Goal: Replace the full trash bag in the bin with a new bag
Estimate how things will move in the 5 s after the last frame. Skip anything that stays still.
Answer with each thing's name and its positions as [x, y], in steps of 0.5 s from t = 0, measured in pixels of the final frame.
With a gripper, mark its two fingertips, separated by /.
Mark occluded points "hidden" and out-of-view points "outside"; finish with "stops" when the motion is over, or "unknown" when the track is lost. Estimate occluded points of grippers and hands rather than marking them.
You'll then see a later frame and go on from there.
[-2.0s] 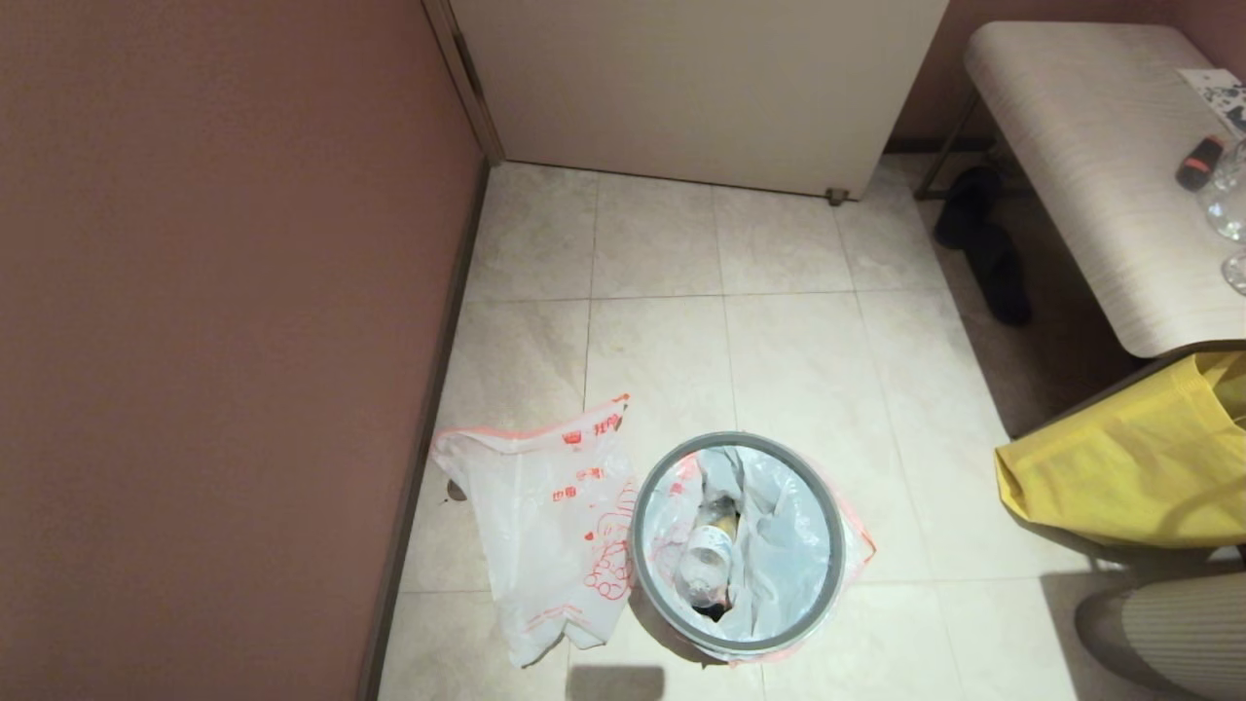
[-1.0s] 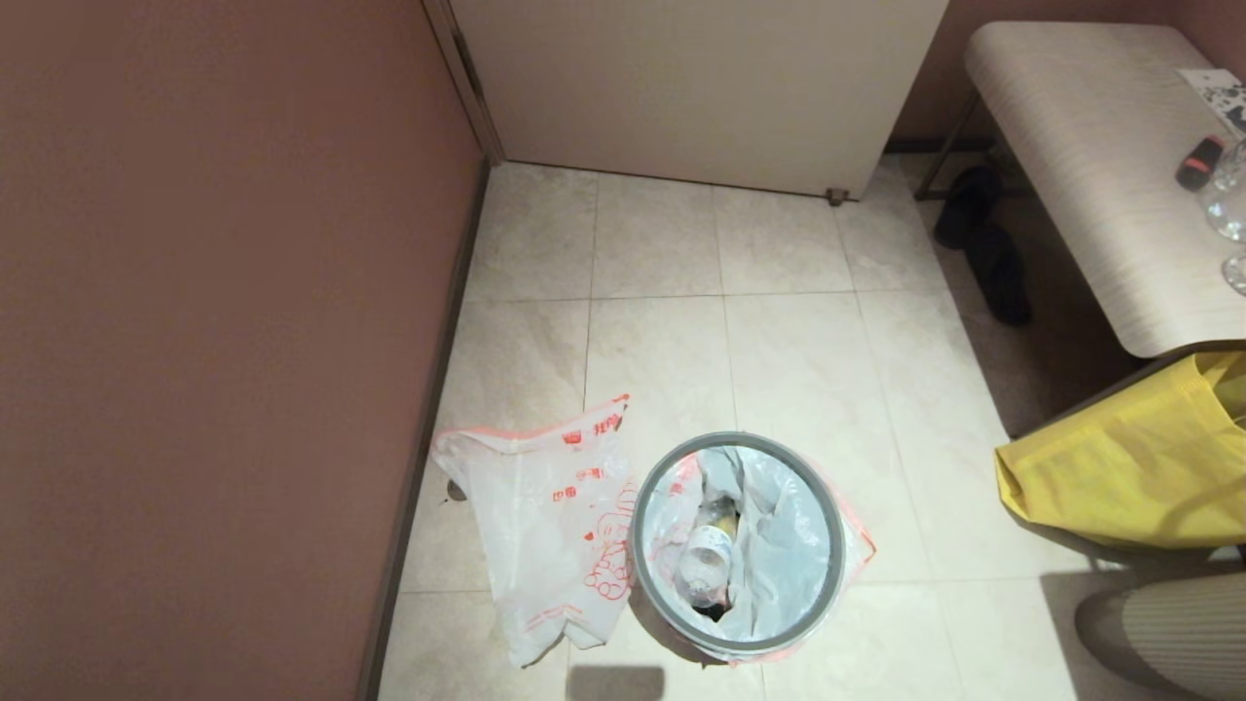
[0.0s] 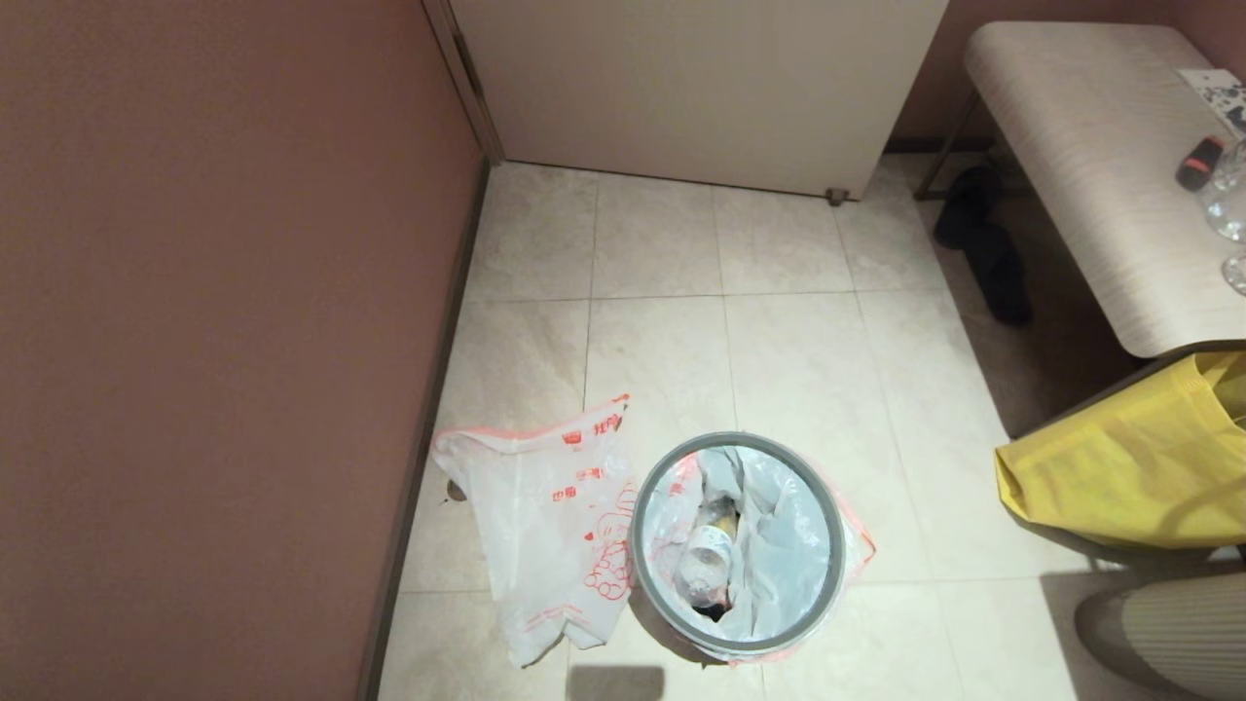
gray bin rim ring: [738, 541] [738, 541] [738, 541] [738, 541] [738, 541] [738, 541] [738, 541] [736, 545] [741, 544] [758, 530] [775, 516]
full white trash bag: [744, 545] [744, 545] [744, 545] [744, 545] [744, 545] [744, 545] [744, 545] [742, 548] [748, 544] [768, 527] [788, 510]
black round trash bin: [736, 545] [736, 545] [736, 545] [736, 545] [736, 545] [736, 545] [736, 545] [735, 548] [744, 549] [770, 543] [796, 537]
robot's right gripper: outside outside outside [1031, 448]/[1033, 447] [875, 486]/[877, 485] [821, 504]/[859, 481] [801, 507]/[857, 472] [816, 496]/[825, 490] [824, 486]/[827, 484] [831, 468]/[834, 466] [886, 455]/[891, 453]

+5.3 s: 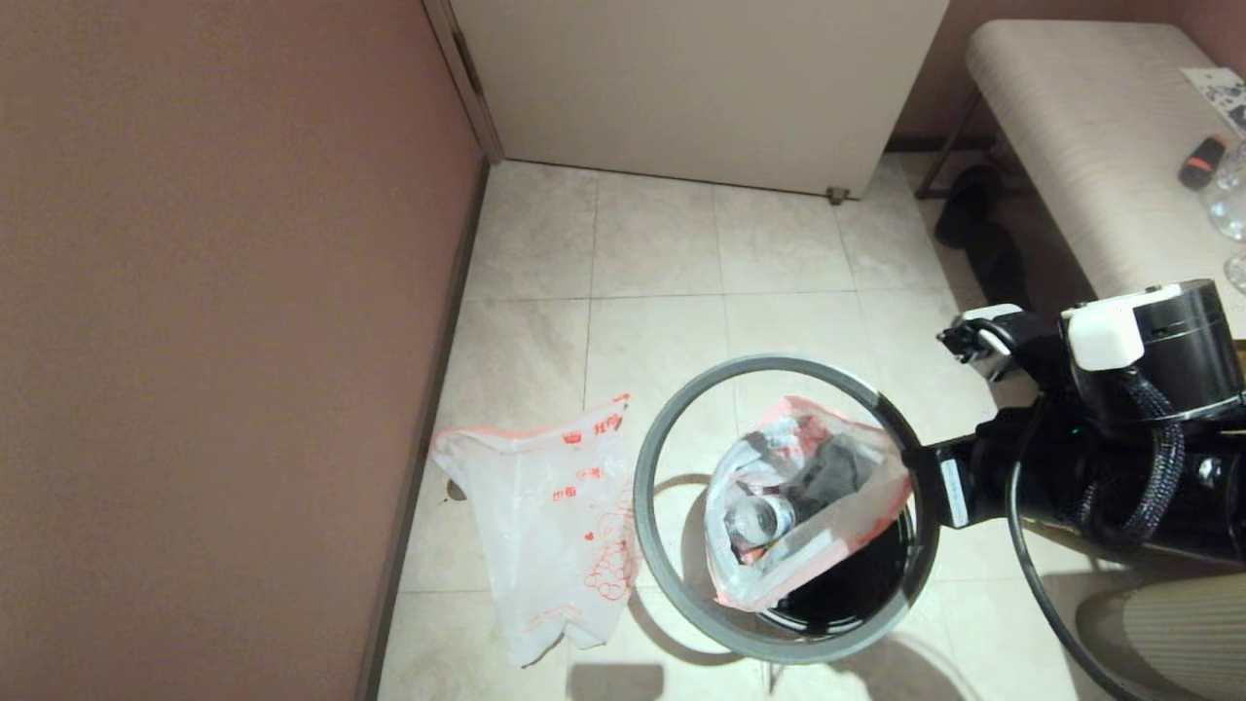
gray bin rim ring: [785, 508] [778, 519] [799, 512] [813, 509] [816, 512] [816, 512] [814, 512] [810, 512] [806, 517] [821, 518] [888, 495]
robot's right gripper: [908, 452]/[913, 451] [893, 468]/[898, 466] [927, 471]/[932, 471] [918, 489]/[922, 489] [901, 506]/[946, 502] [889, 499]/[959, 491] [861, 509]/[939, 498] [853, 510]/[920, 501] [896, 498]/[898, 497] [917, 492]/[919, 492] [1004, 475]/[1008, 475]

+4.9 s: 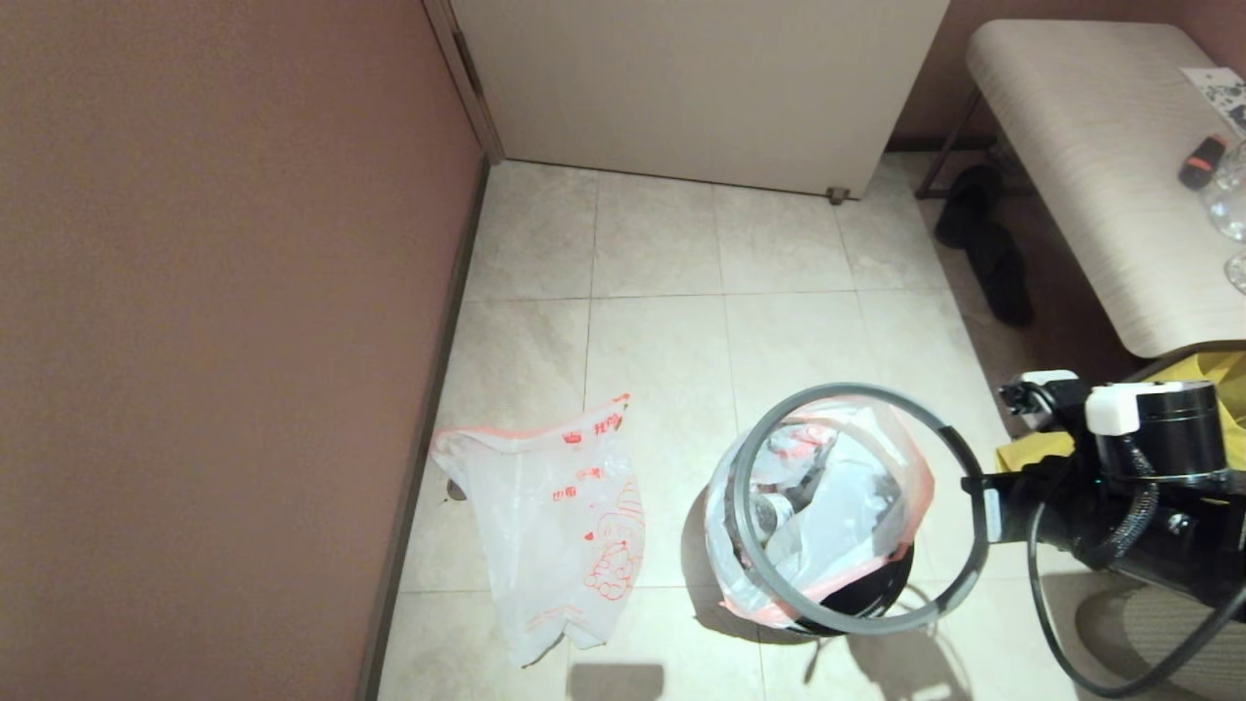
gray bin rim ring: [859, 508] [959, 453] [1013, 394] [1026, 411] [958, 514] [904, 559] [897, 555] [905, 542] [873, 581] [867, 589] [865, 592]
full white trash bag: [812, 506] [812, 506] [812, 506] [812, 506] [812, 506] [808, 506] [783, 506] [750, 506] stops
black round trash bin: [810, 532] [810, 532] [810, 532] [810, 532] [810, 532] [806, 532] [780, 530] [746, 528] stops
robot's right gripper: [969, 480]/[972, 480] [1087, 447]/[1091, 448] [1144, 383]/[1147, 385] [1129, 422]/[1133, 423] [1051, 513]/[1053, 514] [974, 538]/[976, 538] [934, 531]/[936, 530] [979, 521]/[982, 521] [978, 527]/[1023, 522] [961, 493]/[1031, 487] [888, 448]/[965, 441]

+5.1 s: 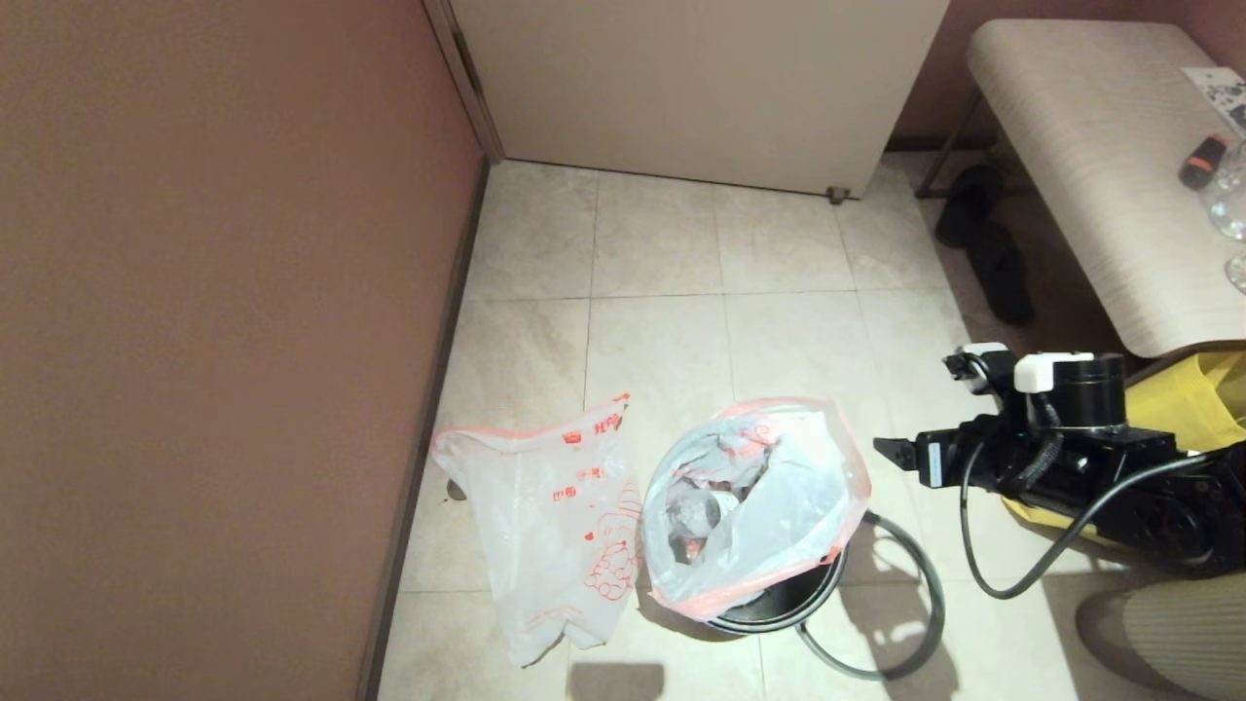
full white trash bag: [750, 506] [750, 506] [750, 506] [750, 508] [753, 507] [745, 498] [736, 489] [726, 427] [800, 324] [946, 229] [975, 237]
robot's right gripper: [876, 442]/[953, 434] [810, 428]/[883, 413] [814, 438]/[878, 413] [851, 440]/[855, 438] [864, 430]/[866, 430] [824, 435]/[826, 435] [796, 395]/[796, 397] [780, 291]/[781, 294] [990, 21]/[990, 26] outside outside

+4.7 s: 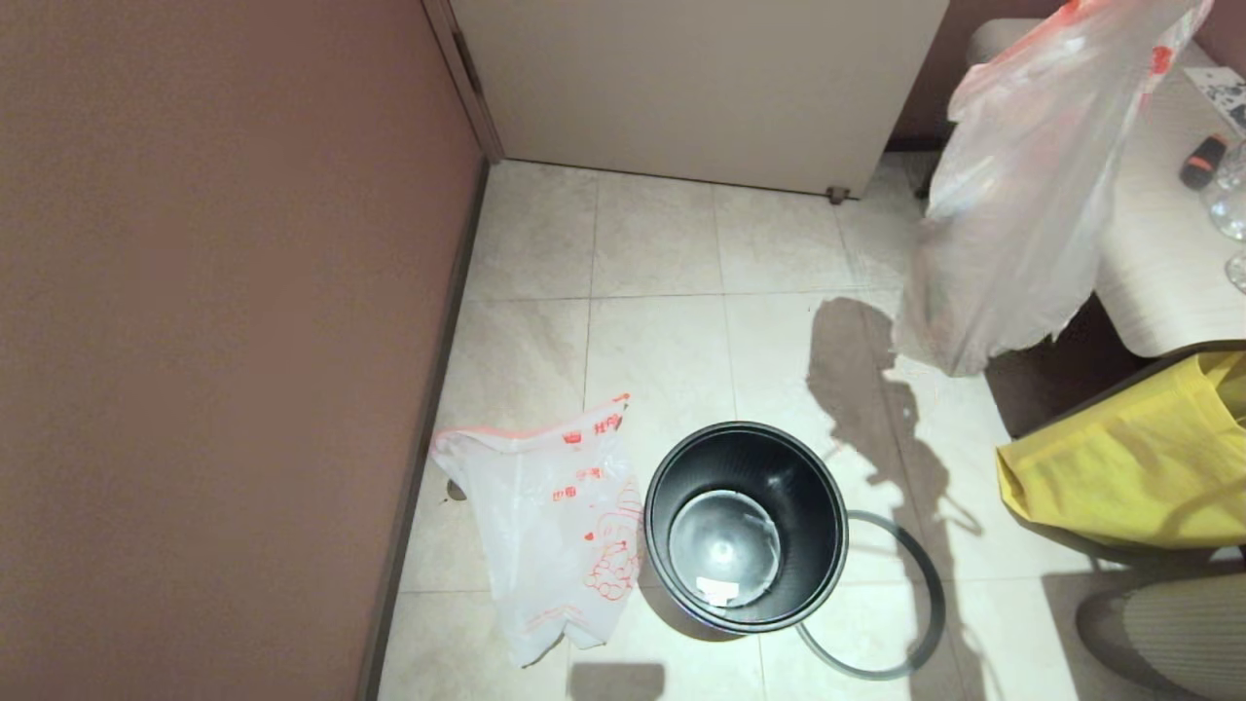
full white trash bag: [1032, 195] [926, 273] [875, 333] [855, 353] [850, 341] stops
robot's right gripper: outside [1045, 108]/[1045, 110] [983, 287]/[984, 295] [959, 304]/[978, 344] [1004, 363]/[1046, 389] [1187, 461]/[1189, 462] outside outside outside outside outside

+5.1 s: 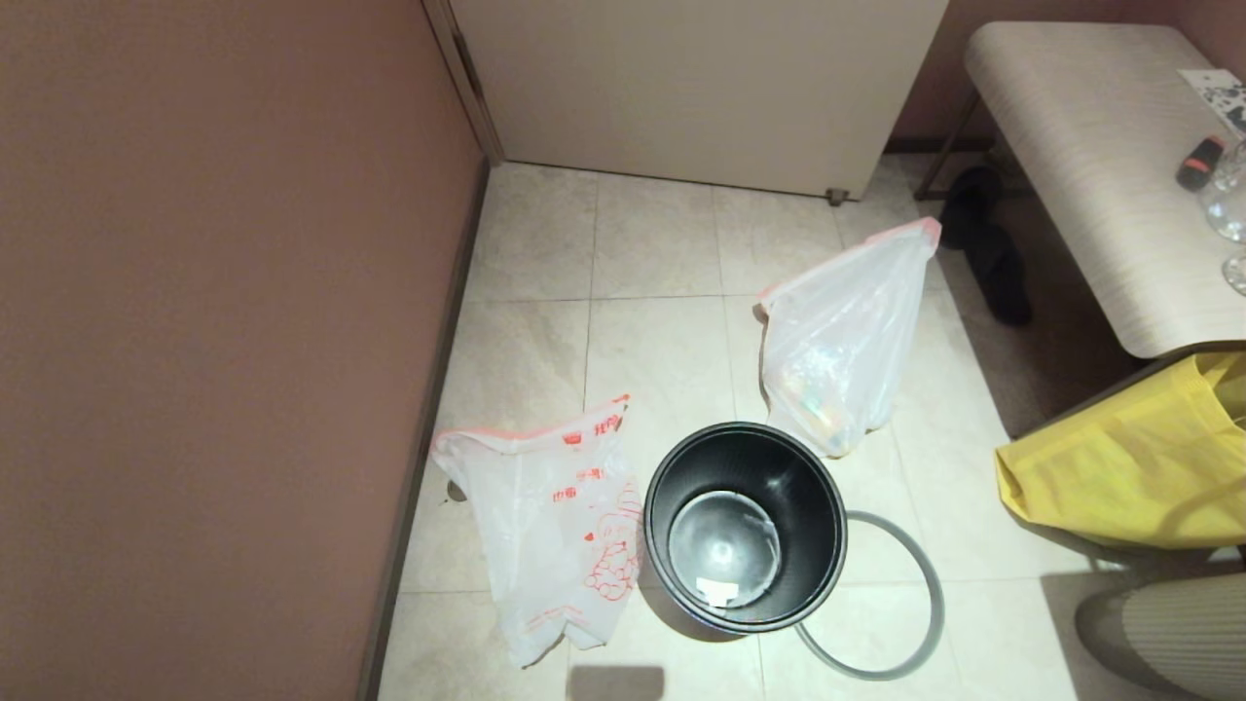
robot's left gripper: outside outside outside [16, 654]/[19, 655] [158, 410]/[161, 411] [408, 454]/[410, 454] [512, 491]/[516, 492] [538, 526]/[578, 541] [550, 576]/[606, 601] [552, 584]/[612, 611] [558, 607]/[581, 620]

